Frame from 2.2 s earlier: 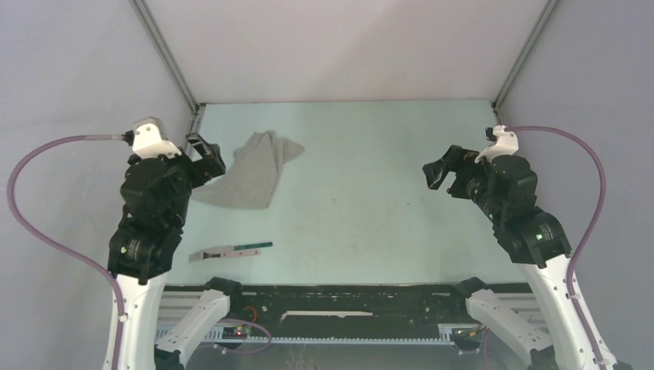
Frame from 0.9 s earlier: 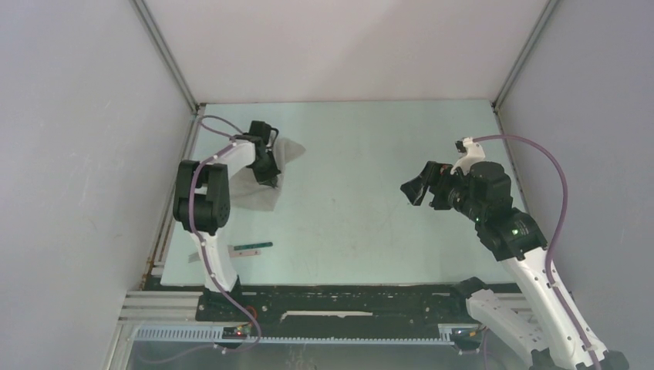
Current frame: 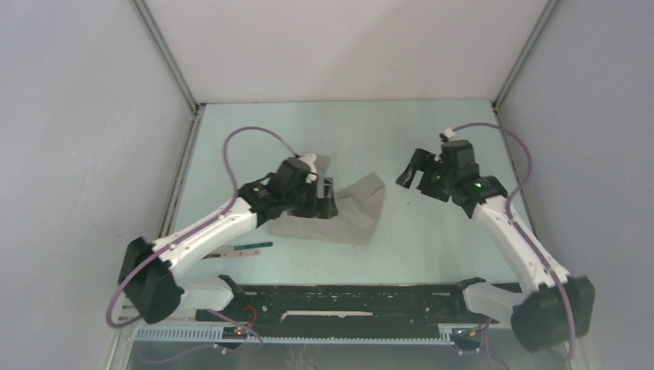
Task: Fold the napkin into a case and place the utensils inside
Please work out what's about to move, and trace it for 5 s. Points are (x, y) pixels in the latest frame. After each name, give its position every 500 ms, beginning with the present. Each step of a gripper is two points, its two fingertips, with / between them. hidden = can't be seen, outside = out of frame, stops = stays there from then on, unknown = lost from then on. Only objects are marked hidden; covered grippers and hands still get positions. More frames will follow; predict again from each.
robot's left gripper: (311, 210)/(336, 211) (276, 229)/(300, 223) (275, 224)/(299, 218) (276, 226)/(301, 219) (275, 221)/(301, 216) (250, 217)/(276, 208) (256, 215)/(282, 206) (266, 175)/(290, 166) (273, 173)/(288, 168) (281, 173)/(293, 169) (286, 171)/(294, 168)
robot's right gripper: (398, 182)/(422, 190) (352, 193)/(377, 193) (355, 216)/(355, 216) (362, 235)/(377, 234) (332, 188)/(349, 187) (293, 209)/(309, 204) (335, 240)/(335, 240) (350, 209)/(370, 207) (368, 173)/(383, 174) (368, 174)/(383, 174) (370, 179)/(383, 178)

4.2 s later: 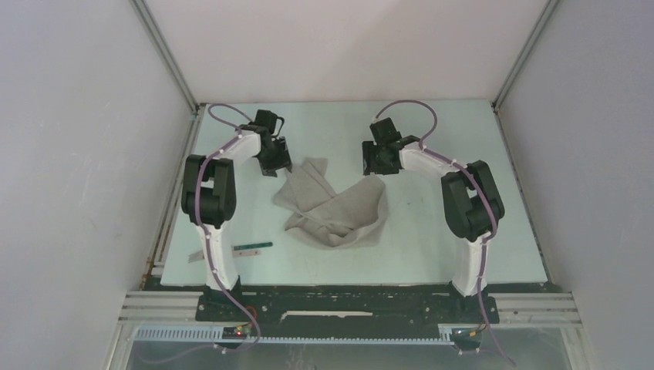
grey cloth napkin: (333, 205) (333, 205) (333, 205) (333, 205) (333, 205) (333, 204) (330, 199) (325, 194) (341, 191) (348, 166) (350, 176)
robot's left gripper: (277, 175)/(290, 171) (284, 171)/(293, 168) (286, 171)/(295, 167) (286, 171)/(296, 167) (288, 171)/(295, 168) (288, 166)/(288, 166) (257, 130)/(257, 130) (199, 129)/(199, 129) (226, 100)/(226, 100) (256, 89)/(256, 89) (184, 101)/(184, 101)
robot's right gripper: (367, 173)/(384, 173) (368, 177)/(382, 176) (370, 176)/(384, 175) (370, 175)/(377, 176) (373, 175)/(373, 175) (375, 176)/(375, 176) (385, 144)/(385, 144) (415, 151)/(415, 151) (445, 114)/(445, 114) (446, 101)/(446, 101) (474, 120)/(474, 120)

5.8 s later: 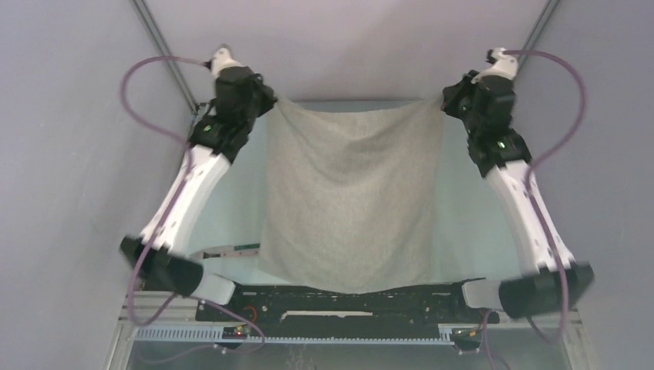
robot's left gripper: (269, 89)/(269, 89) (270, 109)/(290, 95) (283, 153)/(303, 140) (295, 153)/(305, 140) (297, 147)/(304, 131) (299, 138)/(306, 120) (275, 153)/(293, 137) (267, 224)/(290, 216) (261, 231)/(283, 220) stops
robot's right gripper: (449, 90)/(449, 90) (427, 99)/(445, 107) (405, 151)/(419, 155) (410, 140)/(419, 146) (415, 133)/(423, 141) (414, 118)/(422, 127) (420, 141)/(436, 150) (442, 235)/(453, 244) (438, 250)/(447, 258) (437, 250)/(446, 258) (436, 251)/(441, 256)

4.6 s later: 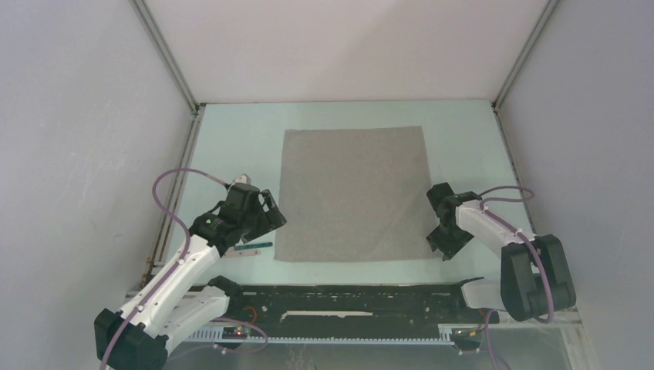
robot's left gripper: (261, 230)/(284, 219) (261, 230)/(283, 219) (259, 238)/(282, 226) (258, 244)/(281, 231) (259, 239)/(281, 227) (259, 239)/(282, 227) (257, 238)/(280, 226) (256, 247)/(276, 235) (267, 262)/(280, 251) (272, 264)/(283, 255) (278, 260)/(283, 256)
robot's right gripper: (436, 251)/(445, 259) (436, 251)/(439, 254) (437, 252)/(437, 252) (432, 250)/(443, 263) (435, 246)/(448, 260) (434, 249)/(445, 259) (435, 251)/(435, 251) (437, 247)/(437, 247) stops

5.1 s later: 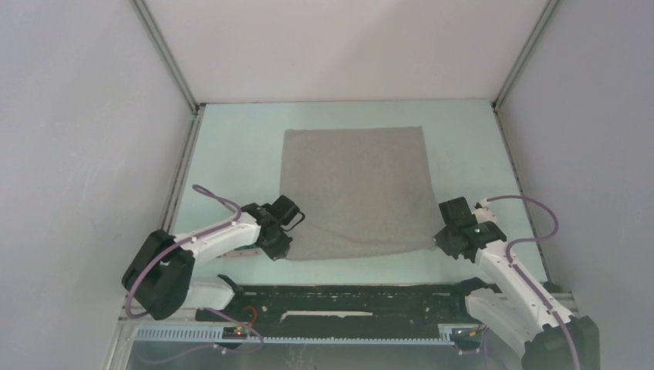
grey cloth napkin: (358, 194) (357, 187) (353, 172) (356, 194) (360, 218) (365, 210) (365, 200) (365, 203) (365, 211) stops
robot's left gripper: (283, 255)/(283, 255) (278, 223)/(278, 223) (273, 154)/(273, 154) (231, 132)/(231, 132) (272, 109)/(272, 109) (298, 123)/(298, 123) (300, 123)/(300, 123) (293, 164)/(293, 164) (295, 211)/(295, 211) (288, 228)/(288, 228) (286, 236)/(286, 236)
robot's right gripper: (441, 244)/(441, 244) (427, 227)/(427, 227) (438, 172)/(438, 172) (492, 160)/(492, 160) (458, 120)/(458, 120) (429, 126)/(429, 126) (428, 121)/(428, 121) (437, 166)/(437, 166) (442, 212)/(442, 212) (444, 230)/(444, 230) (447, 238)/(447, 238)

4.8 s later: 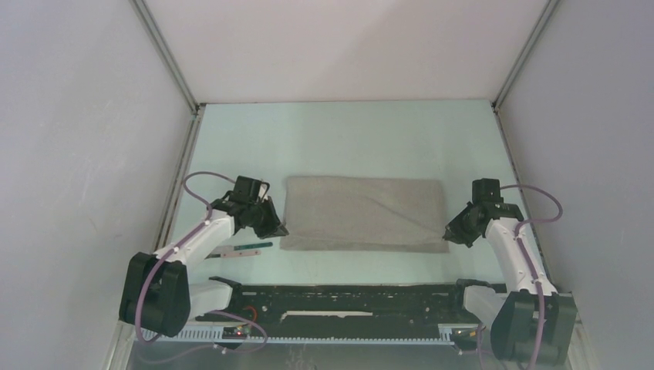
robot's left gripper: (286, 232)/(286, 232) (287, 239)/(287, 239) (287, 242)/(287, 242) (287, 243)/(287, 243) (285, 243)/(285, 243) (285, 247)/(285, 247) (284, 246)/(284, 246) (283, 246)/(283, 246) (281, 248)/(284, 246) (278, 247)/(286, 242) (291, 237)/(299, 232)
robot's right gripper: (447, 238)/(447, 238) (447, 242)/(447, 242) (446, 245)/(446, 245) (446, 247)/(446, 247) (445, 247)/(445, 247) (445, 247)/(445, 247) (445, 245)/(445, 245) (444, 245)/(444, 245) (444, 244)/(444, 244) (440, 241)/(445, 247) (436, 244)/(445, 253)

